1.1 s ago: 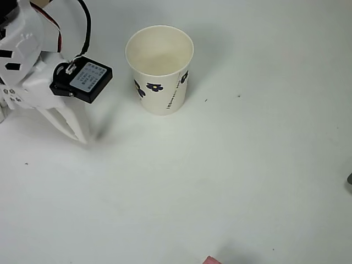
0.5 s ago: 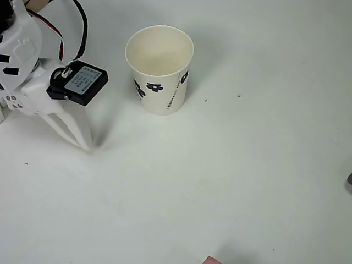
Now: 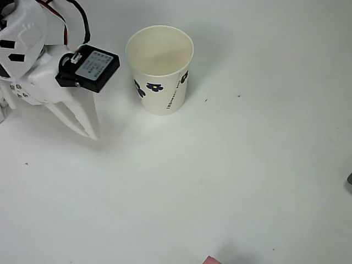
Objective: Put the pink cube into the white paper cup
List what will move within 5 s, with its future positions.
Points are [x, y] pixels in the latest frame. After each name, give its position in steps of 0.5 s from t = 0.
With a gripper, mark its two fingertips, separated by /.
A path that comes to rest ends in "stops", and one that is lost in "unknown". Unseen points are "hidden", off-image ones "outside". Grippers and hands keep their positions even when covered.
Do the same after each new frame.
pink cube: [212, 263] [212, 263] [212, 263] [212, 263] [212, 263] [212, 263] [212, 263] hidden hidden hidden [231, 193]
white robot gripper: [91, 137]/[97, 140] [136, 177]/[143, 181] [180, 225]/[187, 229] [192, 253]/[199, 256] [198, 261]/[210, 263] [189, 262]/[224, 263] [181, 263]/[238, 263] outside outside outside [207, 206]/[258, 196]

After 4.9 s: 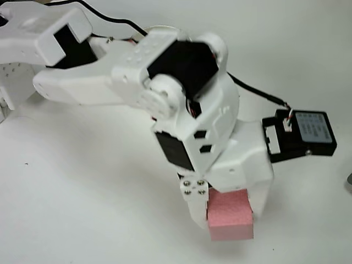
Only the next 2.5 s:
pink cube: [230, 215] [233, 102] [180, 15] [152, 12] [156, 41] [161, 70]
white robot gripper: [206, 228]/[257, 219] [211, 118]/[261, 107] [160, 30]/[206, 12] [133, 24]/[175, 12] [125, 27]/[175, 14] [117, 30]/[175, 16]

